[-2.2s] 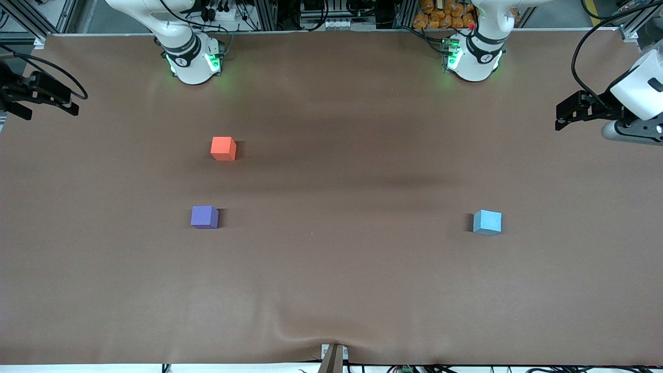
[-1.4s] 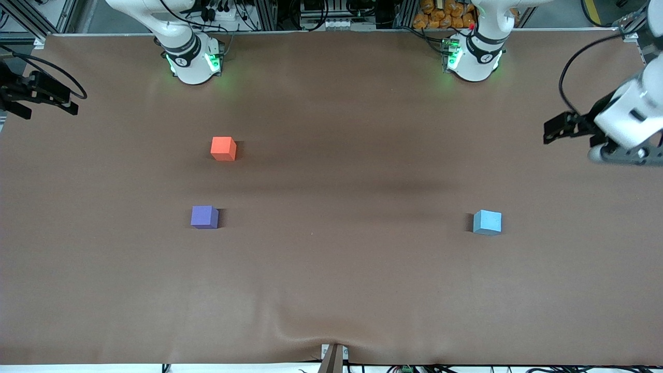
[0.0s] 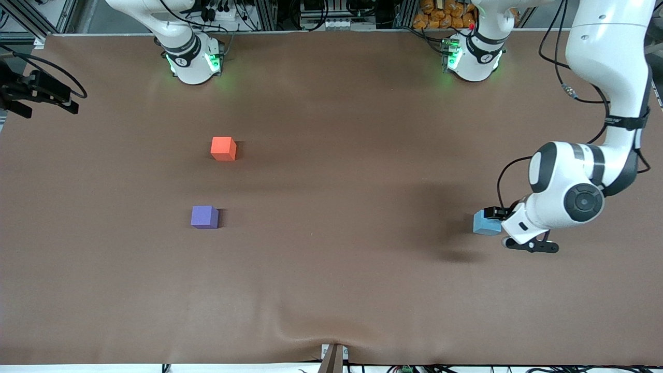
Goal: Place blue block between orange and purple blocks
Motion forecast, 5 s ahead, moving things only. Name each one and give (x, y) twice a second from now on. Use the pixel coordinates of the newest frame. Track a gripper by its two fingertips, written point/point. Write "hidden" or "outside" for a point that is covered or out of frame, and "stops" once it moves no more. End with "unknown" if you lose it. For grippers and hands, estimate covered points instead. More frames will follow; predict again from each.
light blue block: (487, 222) (487, 222) (488, 223) (490, 228) hidden hidden hidden hidden (322, 178) stops
robot's left gripper: (489, 216)/(519, 219) (475, 218)/(503, 221) (474, 222)/(500, 225) (481, 231)/(499, 232) (429, 221)/(449, 220) (353, 195)/(371, 193) (313, 176)/(331, 176) (302, 178)/(329, 178) (322, 182)/(356, 178) (444, 196)/(482, 190) (545, 181)/(588, 177)
robot's right gripper: (33, 114)/(76, 110) (33, 114)/(76, 110) (33, 114)/(76, 110) (33, 114)/(76, 110) (33, 113)/(76, 110) (33, 113)/(76, 109) (33, 113)/(76, 109) (33, 113)/(76, 109) (45, 126)/(86, 122) (86, 157)/(123, 152) (168, 171)/(204, 166)

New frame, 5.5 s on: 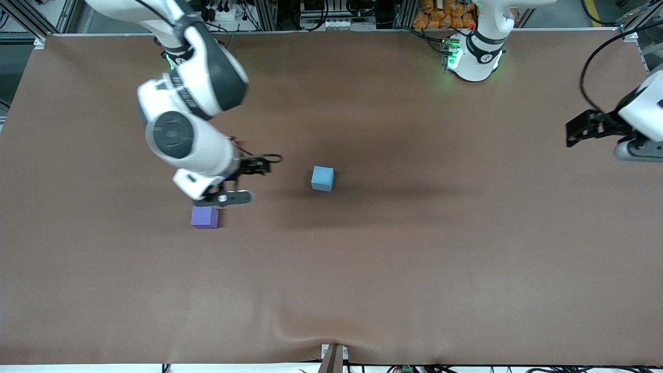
light blue block: (322, 178) (322, 178) (322, 178) (322, 178) (322, 178) (270, 181) (215, 184) stops
robot's left gripper: (570, 143)/(618, 146) (575, 120)/(621, 131) (571, 118)/(617, 127) (564, 128)/(609, 130) (567, 131)/(612, 133) (567, 133)/(612, 135) (559, 131)/(604, 135) stops
robot's right gripper: (230, 175)/(263, 172) (301, 185)/(329, 183) (303, 176)/(330, 177) (309, 173)/(335, 176) (316, 174)/(333, 176) (289, 175)/(304, 179) (203, 177)/(220, 177) (202, 178)/(217, 177) (205, 177)/(219, 176) stops

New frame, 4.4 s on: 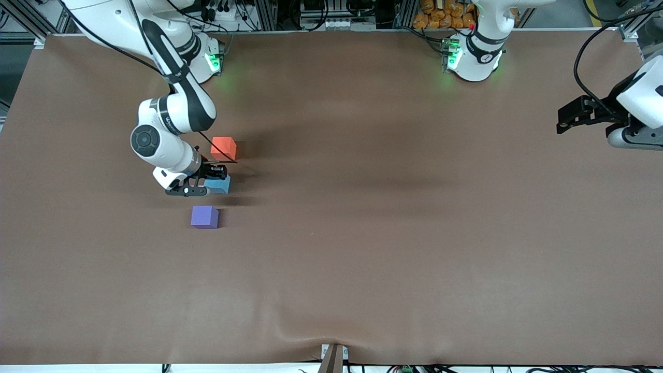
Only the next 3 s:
robot's right gripper: (208, 177)/(222, 177) (208, 177)/(223, 177) (194, 174)/(222, 173) (123, 170)/(160, 168) (68, 140)/(109, 139) (54, 124)/(98, 118) (40, 116)/(87, 108)

